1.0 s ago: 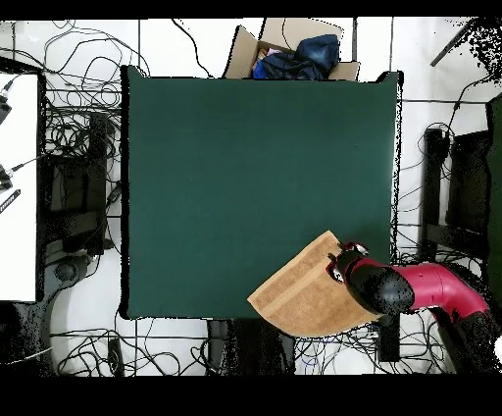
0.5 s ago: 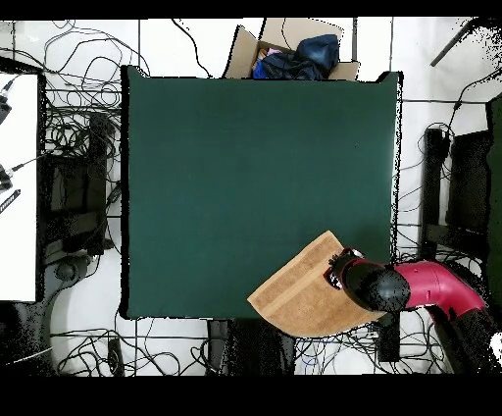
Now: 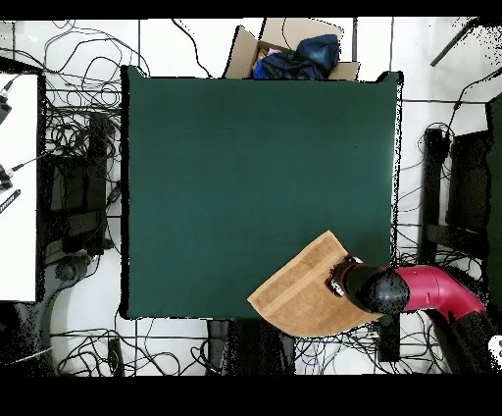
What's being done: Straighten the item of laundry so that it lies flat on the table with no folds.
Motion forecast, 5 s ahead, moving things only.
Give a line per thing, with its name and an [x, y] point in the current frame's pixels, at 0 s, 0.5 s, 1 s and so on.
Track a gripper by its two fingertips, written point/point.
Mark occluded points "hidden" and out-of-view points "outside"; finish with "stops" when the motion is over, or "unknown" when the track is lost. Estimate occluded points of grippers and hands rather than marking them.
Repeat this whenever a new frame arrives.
gripper: [332, 271]/[332, 271] [327, 276]/[327, 276] [327, 282]/[327, 282] [328, 281]/[328, 281] [328, 279]/[328, 279] [331, 254]/[331, 254] [332, 240]/[332, 240] [330, 242]/[330, 242] [333, 259]/[333, 259] [333, 273]/[333, 273] [328, 283]/[328, 283]

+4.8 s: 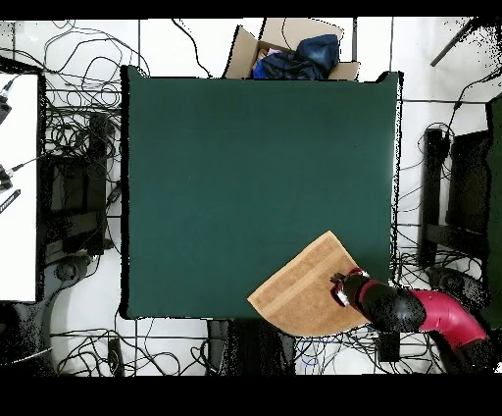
gripper: [331, 278]/[331, 278] [324, 284]/[324, 284] [325, 284]/[325, 284] [324, 276]/[324, 276] [323, 270]/[323, 270] [322, 263]/[322, 263] [320, 259]/[320, 259] [324, 259]/[324, 259] [325, 259]/[325, 259] [329, 260]/[329, 260] [332, 260]/[332, 260]

